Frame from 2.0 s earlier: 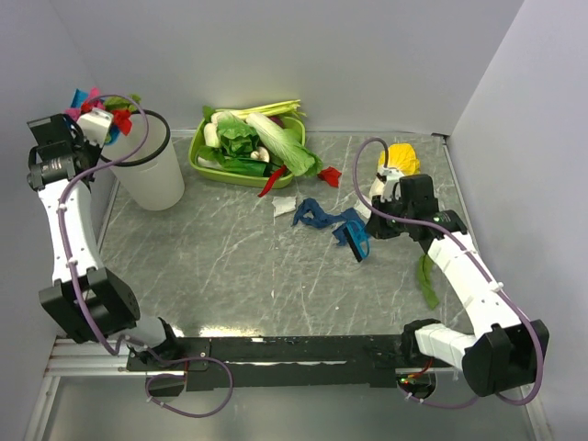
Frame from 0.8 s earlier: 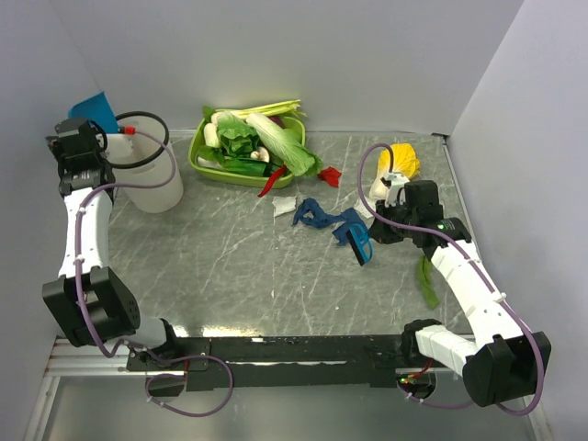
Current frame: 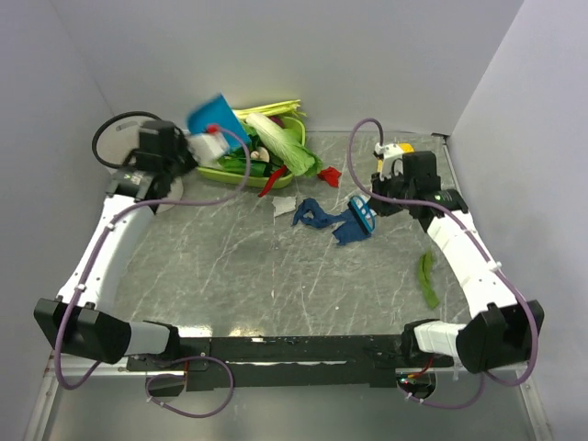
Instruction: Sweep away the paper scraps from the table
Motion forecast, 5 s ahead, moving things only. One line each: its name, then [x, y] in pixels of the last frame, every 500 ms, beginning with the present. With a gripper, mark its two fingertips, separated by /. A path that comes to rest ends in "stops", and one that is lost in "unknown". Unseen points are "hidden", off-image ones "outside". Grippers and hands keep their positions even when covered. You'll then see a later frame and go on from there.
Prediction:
blue dustpan: [217, 127] [245, 206] [253, 255] [252, 254] [252, 250] [249, 253] [245, 256] [245, 258] [251, 256] [260, 253] [267, 250]
blue hand brush: [363, 214] hidden [347, 165] [337, 194] [323, 219] [310, 215] [299, 222] [309, 204] [314, 214] [305, 224] [298, 217]
red paper scrap: [330, 176] [330, 176] [330, 176] [319, 196] [308, 215] [305, 220] [302, 228] [316, 225] [310, 224] [295, 230] [278, 237]
long dark blue paper scrap: [315, 214] [315, 214] [315, 214] [310, 220] [304, 228] [301, 236] [304, 242] [311, 250] [310, 251] [302, 257] [293, 265]
wide dark blue paper scrap: [351, 228] [351, 228] [351, 228] [351, 229] [351, 230] [351, 230] [350, 230] [349, 229] [341, 228] [324, 231] [308, 236]
white paper scrap: [284, 205] [284, 205] [284, 205] [282, 205] [280, 206] [277, 208] [280, 220] [288, 227] [285, 228] [276, 233] [264, 239]
robot's left gripper: [175, 154]/[176, 156] [217, 254]/[217, 256] [214, 280]/[215, 281] [213, 276]/[214, 277] [215, 266]/[216, 268] [208, 267]/[208, 269] [203, 270]/[203, 272] [201, 265]/[201, 267] [204, 257]/[204, 259] [220, 256]/[220, 257] [225, 254]/[225, 255]
robot's right gripper: [369, 204]/[371, 204] [369, 176]/[370, 175] [356, 165]/[356, 164] [345, 172]/[345, 170] [327, 210]/[327, 208] [304, 201]/[304, 200] [299, 223]/[298, 221] [320, 199]/[320, 197] [330, 210]/[332, 209] [293, 217]/[294, 216] [299, 208]/[300, 207]

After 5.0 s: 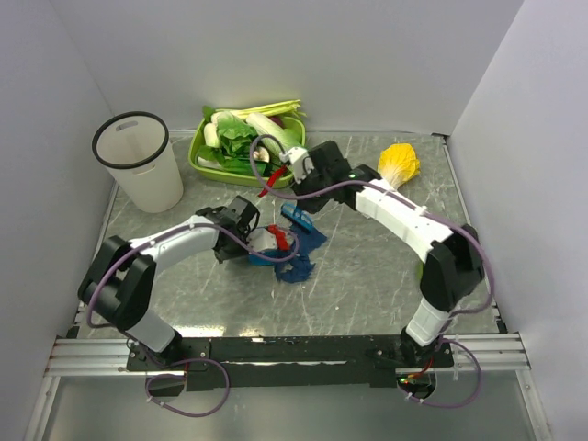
blue dustpan: [267, 250] [254, 251] [249, 270] [263, 269] [257, 262] [244, 256] [231, 249] [228, 252] [218, 256] [219, 250] [227, 243]
blue hand brush: [298, 217] [322, 227] [324, 252] [296, 251] [290, 238] [292, 224] [295, 209] [280, 203] [268, 203] [253, 215] [248, 227]
red paper scrap: [278, 237] [277, 235] [276, 235] [269, 228] [258, 223] [248, 219] [238, 214] [236, 215] [235, 215] [230, 225] [230, 235]
long dark blue paper scrap: [293, 265] [295, 261] [294, 260] [276, 249] [257, 239] [239, 229] [221, 219] [219, 221] [211, 223] [211, 222] [215, 222]
white paper scrap: [265, 239] [249, 246] [248, 263] [259, 262] [253, 255] [240, 247] [227, 238] [224, 241] [215, 245] [215, 242] [220, 240]
robot's left gripper: [225, 254]/[225, 255] [213, 254]/[214, 255] [201, 275]/[201, 277] [220, 273]/[220, 275] [229, 273]/[229, 274] [212, 266]/[213, 268] [190, 265]/[191, 267] [188, 269]/[188, 271] [173, 276]/[174, 277] [181, 267]/[182, 269] [189, 264]/[190, 265]
robot's right gripper: [299, 208]/[300, 207] [323, 211]/[324, 210] [328, 239]/[329, 238] [291, 237]/[292, 236] [296, 238]/[297, 237] [304, 223]/[305, 222] [296, 200]/[297, 199] [281, 199]/[282, 198] [264, 202]/[265, 201] [248, 211]/[248, 210] [246, 222]/[246, 221]

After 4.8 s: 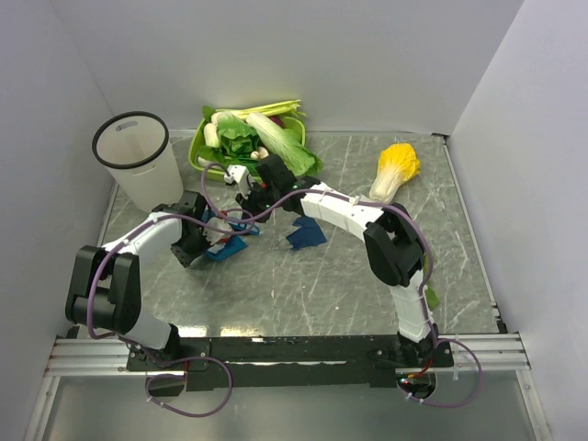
blue dustpan: [223, 244] [231, 242] [233, 235] [240, 234] [240, 233] [209, 240] [176, 253] [183, 258] [198, 254] [206, 252] [214, 249]
blue hand brush: [244, 226] [253, 229] [266, 230] [285, 210] [299, 216] [282, 218] [259, 220] [248, 217] [235, 224] stops
red paper scrap: [226, 234] [233, 235] [239, 236] [251, 233] [253, 232] [222, 238] [189, 247] [198, 256] [211, 260] [220, 259] [228, 257]
long dark blue paper scrap: [213, 221] [218, 222] [228, 226] [237, 227] [237, 226] [227, 228] [218, 232] [217, 233] [218, 242] [224, 241] [228, 239]
white paper scrap: [218, 239] [223, 242] [226, 240] [232, 242] [232, 241] [201, 246] [169, 256] [177, 260] [192, 260] [201, 258] [209, 255]
robot's left gripper: [186, 264]/[187, 265] [193, 262]/[194, 263] [198, 261]/[199, 262] [202, 259]/[203, 260] [201, 257]/[202, 259] [157, 266]/[158, 267] [132, 278]/[133, 279] [141, 275]/[141, 276] [164, 268]/[165, 269] [174, 267]/[175, 268] [180, 266]/[180, 267]
robot's right gripper: [244, 220]/[244, 219] [252, 222]/[252, 220] [266, 223]/[266, 221] [290, 203]/[291, 201] [304, 206]/[304, 205] [298, 203]/[299, 202] [258, 211]/[259, 209] [246, 210]/[247, 209] [232, 220]/[233, 219] [239, 217]/[239, 216] [231, 213]/[232, 212]

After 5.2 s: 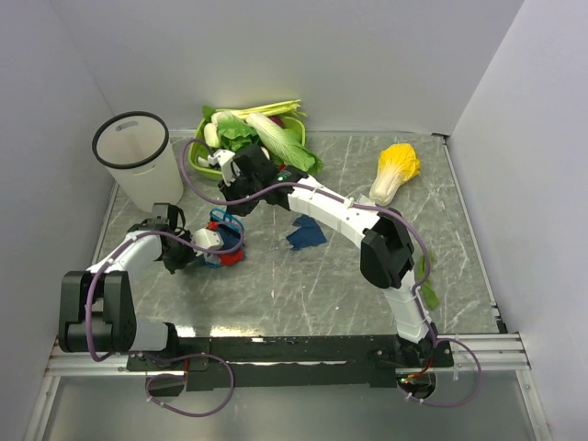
blue dustpan: [216, 247] [222, 240] [225, 235] [226, 231] [226, 214] [220, 192] [213, 167] [183, 147] [146, 130] [105, 115] [94, 108]
blue hand brush: [227, 221] [231, 220] [231, 207] [234, 196] [280, 161] [305, 162] [308, 170] [307, 178] [306, 185] [305, 186] [305, 192]
red paper scrap: [231, 256] [235, 248] [238, 241] [239, 236] [237, 224] [233, 202] [226, 176] [199, 151] [165, 134] [133, 121] [123, 127]
long dark blue paper scrap: [228, 238] [231, 231] [232, 224] [234, 220] [232, 208] [227, 185] [218, 159] [185, 138] [146, 123] [113, 110] [109, 115]
white paper scrap: [211, 254] [217, 247] [219, 243] [220, 240] [218, 227] [213, 206] [206, 182] [181, 163] [148, 147] [114, 133] hidden
robot's left gripper: [183, 265]/[183, 266] [190, 258]/[191, 260] [193, 252]/[193, 254] [193, 250]/[194, 252] [192, 242]/[192, 244] [188, 221]/[189, 222] [183, 202]/[184, 203] [163, 191]/[164, 192] [131, 180]/[133, 181] [96, 172]/[98, 172] [69, 163]/[71, 164]
robot's right gripper: [228, 212]/[229, 211] [230, 214]/[231, 213] [232, 203]/[233, 202] [234, 193]/[234, 192] [289, 140]/[291, 139] [310, 160]/[312, 159] [312, 161]/[314, 161] [312, 169]/[314, 168] [311, 176]/[313, 175] [310, 177]/[311, 176] [310, 183]/[312, 182]

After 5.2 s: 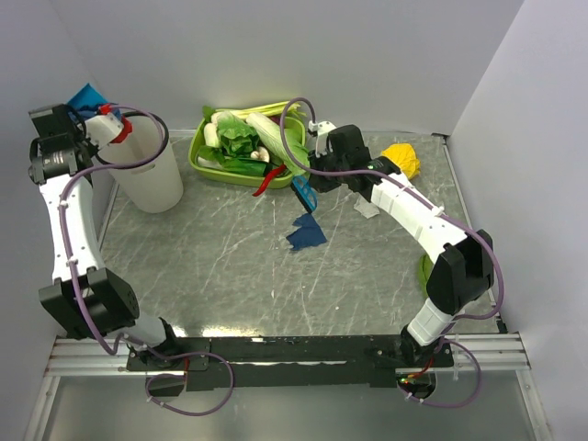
blue dustpan: [92, 106] [86, 103] [81, 99] [80, 101] [104, 77] [233, 138] [255, 230] [261, 255] stops
blue hand brush: [305, 194] [305, 195] [307, 196] [307, 197] [309, 194] [345, 175] hidden [417, 272] [389, 232] [376, 199] [365, 197]
long green paper scrap: [427, 280] [427, 280] [427, 280] [427, 280] [427, 280] [427, 280] [427, 280] [412, 273] [362, 250] [349, 243] [348, 245]
robot's left gripper: [57, 152]/[59, 154] [39, 135]/[40, 137] [31, 121]/[32, 123] [31, 125]/[32, 127] [45, 109]/[46, 111] [205, 167]/[206, 169] [225, 265]/[225, 267] [221, 268]/[222, 269] [217, 271]/[218, 272] stops
robot's right gripper: [310, 183]/[311, 183] [310, 185]/[311, 185] [311, 186]/[313, 186] [311, 186]/[313, 186] [313, 186]/[314, 185] [368, 174]/[370, 173] [447, 252]/[449, 252] [436, 270]/[438, 270] [382, 210]/[383, 210] [376, 183]/[377, 182] [365, 188]/[367, 187]

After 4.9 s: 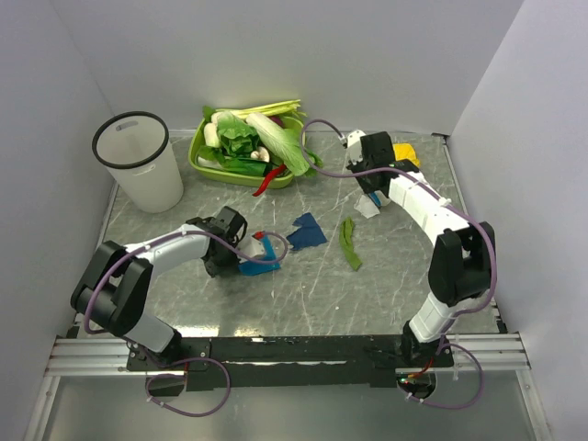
blue dustpan: [258, 256] [254, 255] [256, 253] [263, 252] [274, 249] [270, 247] [261, 252] [265, 247] [280, 250] [289, 247] [271, 236]
blue hand brush: [371, 194] [334, 216] [333, 216] [313, 223] [291, 232] [308, 221] [343, 227] [344, 237] [308, 233] [304, 231] [309, 215]
wide dark blue paper scrap: [306, 232] [305, 232] [295, 236] [281, 243] [274, 248] [271, 246] [264, 250] [266, 246] [279, 249] [289, 246] [271, 236]
white paper scrap: [366, 207] [327, 223] [320, 226] [302, 237] [284, 250] [294, 242] [300, 236] [299, 237] [293, 247] [295, 249] [276, 238]
long green paper scrap: [349, 243] [343, 253] [339, 254] [327, 255] [321, 253] [324, 251] [324, 251] [319, 254] [303, 268] [308, 266] [304, 250]
robot's left gripper: [215, 271]/[216, 272] [211, 263]/[211, 265] [210, 263]/[211, 265] [220, 258]/[221, 260] [234, 257]/[235, 258] [232, 254]/[232, 256] [216, 262]/[217, 263] [221, 250]/[221, 251] [242, 251]/[242, 253] [252, 257]/[252, 259] [236, 249]/[236, 251]
robot's right gripper: [367, 184]/[368, 183] [335, 204]/[336, 203] [334, 199]/[335, 199] [314, 209]/[315, 208] [290, 219]/[291, 219] [304, 208]/[305, 207] [351, 216]/[353, 215] [343, 222]/[345, 222] [308, 217]/[309, 217] [305, 215]/[307, 215] [313, 195]/[314, 195]

